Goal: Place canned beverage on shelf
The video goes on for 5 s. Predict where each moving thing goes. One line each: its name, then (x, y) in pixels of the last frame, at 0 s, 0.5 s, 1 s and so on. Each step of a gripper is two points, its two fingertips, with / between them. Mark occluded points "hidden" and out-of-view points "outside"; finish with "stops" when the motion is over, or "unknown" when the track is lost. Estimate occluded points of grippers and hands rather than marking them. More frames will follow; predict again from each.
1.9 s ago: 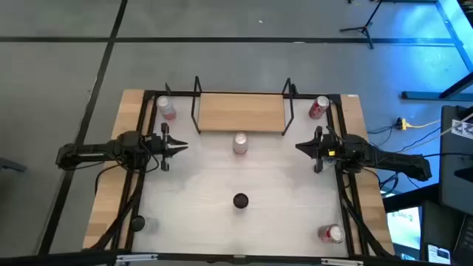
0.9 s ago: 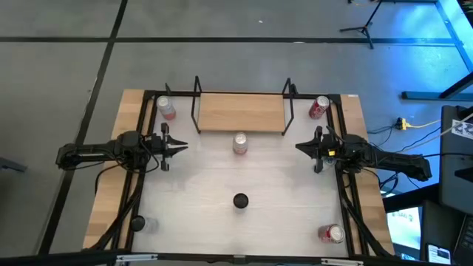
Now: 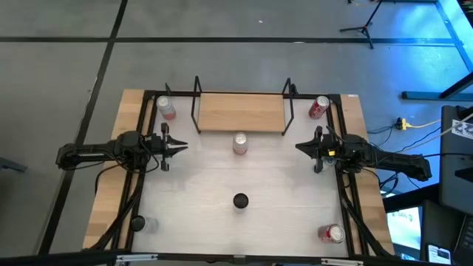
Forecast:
robot's left gripper: (188, 144)/(188, 147) (188, 144)/(188, 147) (188, 140)/(188, 142) (182, 141)/(182, 144) (178, 132)/(178, 134) stops
robot's right gripper: (295, 147)/(295, 147) (295, 147)/(295, 147) (296, 146)/(296, 146) (296, 143)/(296, 143) (288, 135)/(288, 135) (259, 125)/(259, 125) (241, 133)/(243, 125) (237, 140)/(241, 124) (235, 151)/(238, 136) (237, 147)/(241, 132) (237, 148)/(241, 135)

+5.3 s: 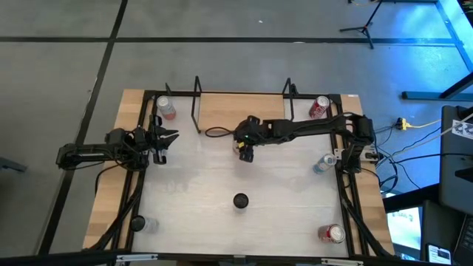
silver and orange can: (240, 143) (243, 136) (251, 110) (262, 93) (266, 90) (267, 93) stops
robot's right gripper: (238, 147)/(241, 135) (242, 139)/(245, 127) (254, 110)/(260, 99) (263, 87)/(271, 78) (263, 91)/(270, 83) (264, 96)/(270, 87) (266, 94)/(273, 85) (267, 95)/(273, 85) (268, 92)/(276, 80) (258, 113)/(263, 98) (257, 150)/(258, 132)

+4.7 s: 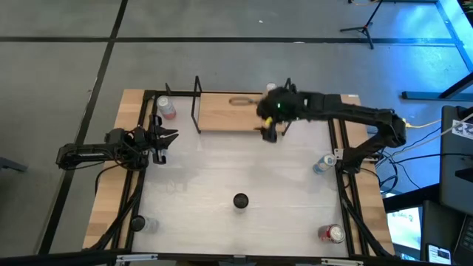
robot's left gripper: (178, 131)/(179, 134) (178, 131)/(179, 134) (177, 128)/(177, 131) (175, 118)/(178, 126) (167, 96)/(177, 107) (162, 80)/(175, 89) (162, 94)/(172, 102) (159, 91)/(171, 99) (156, 89)/(172, 99) (157, 97)/(173, 104) (158, 101)/(173, 109)
robot's right gripper: (254, 130)/(256, 114) (264, 152)/(265, 135) (267, 151)/(269, 133) (271, 148)/(273, 131) (276, 144)/(280, 127) stops

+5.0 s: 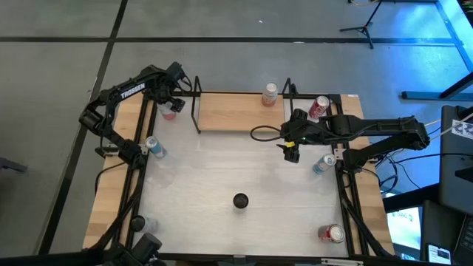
silver and pink can: (166, 109) (169, 110) (170, 110) (172, 110) (174, 110) (175, 110) (176, 110) (176, 109) (176, 110) (176, 112) (176, 120)
robot's left gripper: (158, 101)/(173, 109) (161, 104)/(170, 109) (163, 105)/(173, 111) (164, 104)/(176, 112) (166, 103)/(178, 109) (167, 105)/(178, 114) (165, 102)/(177, 110) (168, 98)/(181, 104) (168, 101)/(181, 108) (172, 105)/(181, 111) (171, 112)/(179, 121)

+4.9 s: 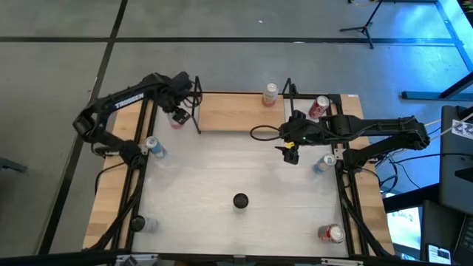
silver and pink can: (174, 117) (183, 135) (191, 147) (198, 158) (204, 168) (205, 168) (205, 168) (205, 168) (207, 170) (218, 169) (224, 168)
robot's left gripper: (171, 110)/(179, 118) (178, 127)/(184, 138) (194, 150)/(197, 162) (203, 159)/(205, 171) (204, 156)/(206, 172) (188, 146)/(192, 163) (186, 158)/(190, 174) (195, 161)/(197, 177) (204, 166)/(204, 178) (215, 166)/(216, 176) (218, 164)/(219, 174)
robot's right gripper: (276, 147)/(279, 130) (276, 158)/(279, 140) (276, 171)/(277, 153) (275, 172)/(277, 154) (275, 172)/(276, 154) (271, 172)/(272, 154) (258, 172)/(259, 153) (241, 172)/(243, 154) (241, 171)/(242, 153) (237, 172)/(238, 154) (225, 171)/(226, 154)

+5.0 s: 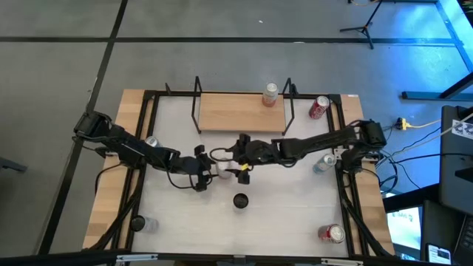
silver and pink can: (224, 168) (225, 168) (227, 167) (228, 167) (238, 155) (252, 136) (266, 117) (271, 110) stops
robot's right gripper: (225, 171)/(226, 154) (221, 171)/(223, 155) (222, 174)/(223, 159) (224, 172)/(224, 159) (234, 159)/(236, 145) (253, 127)/(258, 115) (262, 111)/(270, 102) (265, 110)/(273, 101) (263, 110)/(272, 102) (263, 112)/(275, 100) (263, 110)/(275, 97)

